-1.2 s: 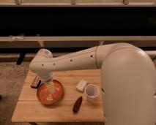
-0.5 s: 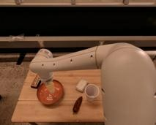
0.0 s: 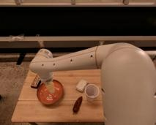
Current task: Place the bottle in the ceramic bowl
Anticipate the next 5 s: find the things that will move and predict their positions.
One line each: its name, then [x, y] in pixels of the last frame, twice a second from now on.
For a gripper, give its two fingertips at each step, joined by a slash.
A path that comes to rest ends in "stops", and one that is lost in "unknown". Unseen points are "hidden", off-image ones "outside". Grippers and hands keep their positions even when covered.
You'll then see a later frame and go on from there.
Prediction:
robot's right gripper: [51, 93]/[44, 78] [51, 93]/[44, 78] [51, 93]/[44, 78] [51, 84]/[40, 72] [48, 72]/[34, 64] [48, 68]/[34, 65] [47, 66]/[33, 64] [47, 67]/[33, 66] stops

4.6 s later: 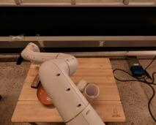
white labeled bottle: hidden hidden hidden hidden [39, 65] [39, 73] [43, 79] [48, 83] [50, 84] [51, 85] [50, 86]
robot's right gripper: [47, 67]/[34, 66] [47, 67]/[34, 66] [47, 68]/[35, 67] [43, 68]/[39, 68] [40, 70]/[39, 70] [39, 77]/[38, 77] [43, 84]/[42, 84] [50, 87]/[44, 87] [58, 86]/[41, 87] [58, 86]/[41, 87] [61, 84]/[43, 84]

